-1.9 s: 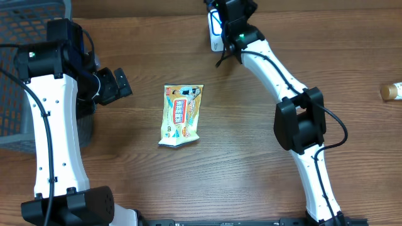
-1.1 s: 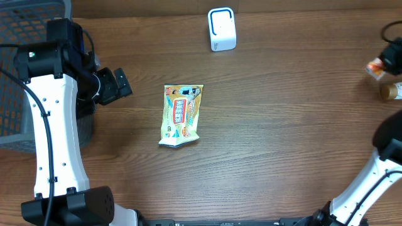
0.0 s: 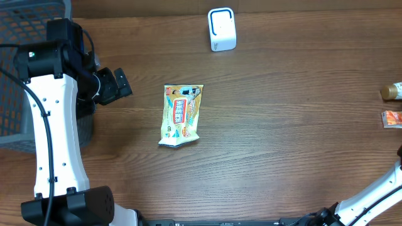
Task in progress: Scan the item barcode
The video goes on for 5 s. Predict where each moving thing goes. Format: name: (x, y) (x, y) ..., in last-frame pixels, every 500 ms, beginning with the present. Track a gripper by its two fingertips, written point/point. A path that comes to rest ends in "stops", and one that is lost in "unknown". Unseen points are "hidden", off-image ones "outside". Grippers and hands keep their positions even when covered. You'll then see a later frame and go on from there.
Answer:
pale yellow snack bag with blue edges: (181, 116) (181, 116) (181, 116) (181, 116) (189, 115) (216, 107) (215, 107) (216, 108) (216, 108) (212, 105) (205, 102)
robot's right gripper: outside (343, 47)/(355, 67) (185, 83)/(211, 83) (170, 108)/(194, 108) (195, 117)/(211, 117) (213, 109)/(236, 102) (211, 116)/(227, 106) (209, 113)/(236, 102) (246, 103)/(271, 112) (221, 111)/(238, 123) (223, 115)/(224, 115)

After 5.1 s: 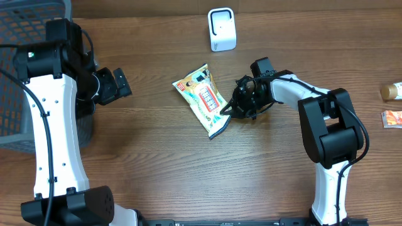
pale yellow snack bag with blue edges: (203, 101) (258, 102) (313, 104) (297, 102) (254, 96) (252, 97) (310, 85) (294, 101) (266, 110) (264, 112) (246, 114)
robot's right gripper: (223, 115)/(223, 115) (260, 96)/(260, 96) (319, 106)/(319, 106) (301, 112)/(301, 112) (259, 114)/(259, 114) (266, 116)/(266, 116) (313, 101)/(313, 101) (283, 120)/(285, 120) (220, 116)/(249, 112) (274, 91)/(274, 91) (236, 112)/(236, 112)

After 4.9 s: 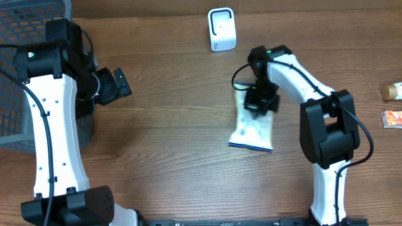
pale yellow snack bag with blue edges: (253, 117) (218, 104) (218, 104) (219, 104) (219, 104) (227, 103) (240, 102) (240, 102) (230, 103) stops
robot's right gripper: (253, 118)/(253, 118) (232, 95)/(232, 95) (208, 94)/(208, 94) (234, 90)/(234, 90) (238, 89)/(238, 89) (213, 87)/(213, 87) (271, 104)/(271, 104) (239, 86)/(239, 86) (219, 103)/(219, 103) (213, 92)/(213, 92) (223, 82)/(234, 83)

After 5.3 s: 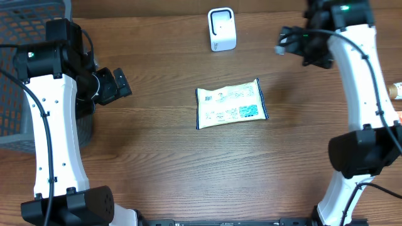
pale yellow snack bag with blue edges: (231, 104) (231, 104) (231, 104) (229, 104) (227, 104) (228, 104) (237, 100) (258, 83) (278, 67) (303, 87) (274, 96)
robot's left gripper: (96, 111)/(129, 94) (113, 97)/(141, 77) (180, 118)/(203, 110) (197, 111)/(212, 104) (198, 107)/(198, 107) (183, 106)/(183, 106) (173, 111)/(194, 97) (172, 115)/(193, 101) stops
robot's right gripper: (282, 53)/(315, 63) (310, 52)/(341, 66) (288, 71)/(314, 82) (248, 96)/(267, 104) (241, 100)/(251, 103) (256, 104)/(257, 104) (252, 89)/(277, 95) (249, 101)/(253, 102) (275, 69)/(275, 69) (318, 70)/(318, 70) (277, 81)/(277, 81)

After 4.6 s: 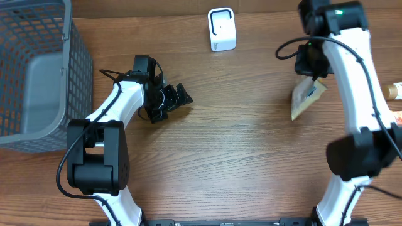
pale yellow snack bag with blue edges: (308, 93) (266, 97) (249, 99) (249, 99) (249, 99) (234, 101) (238, 81) (240, 73) (242, 74) (244, 77) (254, 90)
robot's right gripper: (315, 77)/(315, 77) (251, 82)/(261, 81) (256, 78)/(288, 81) (267, 87)/(292, 88) (253, 92)/(275, 94) (258, 95)/(258, 95) (259, 67)/(278, 71) (225, 66)/(235, 69) (251, 104)/(255, 104) (233, 55)/(233, 55) (240, 81)/(240, 81)

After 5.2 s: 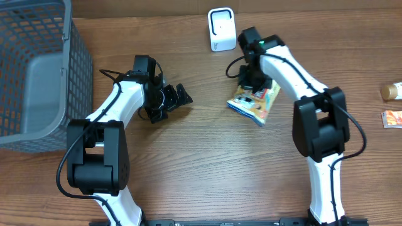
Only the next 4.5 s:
pale yellow snack bag with blue edges: (258, 95) (262, 90) (258, 87) (245, 68) (232, 50) (247, 35) (361, 45) (401, 104) stops
robot's right gripper: (251, 89)/(254, 89) (253, 84)/(280, 92) (263, 92)/(264, 92) (242, 26)/(243, 26) (224, 44)/(225, 44) (231, 44)/(232, 44) outside outside outside (372, 82)/(401, 113)

